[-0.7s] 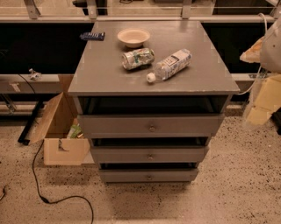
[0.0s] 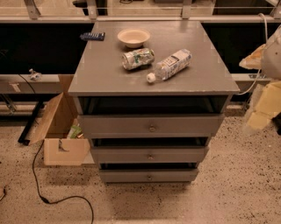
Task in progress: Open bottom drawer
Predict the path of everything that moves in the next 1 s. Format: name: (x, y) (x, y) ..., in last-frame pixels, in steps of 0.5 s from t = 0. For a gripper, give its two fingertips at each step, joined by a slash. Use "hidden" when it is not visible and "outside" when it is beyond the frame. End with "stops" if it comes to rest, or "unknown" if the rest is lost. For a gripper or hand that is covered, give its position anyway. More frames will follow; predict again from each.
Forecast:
robot gripper: (239, 64)/(248, 133) (237, 77)/(247, 144) (229, 92)/(238, 158)

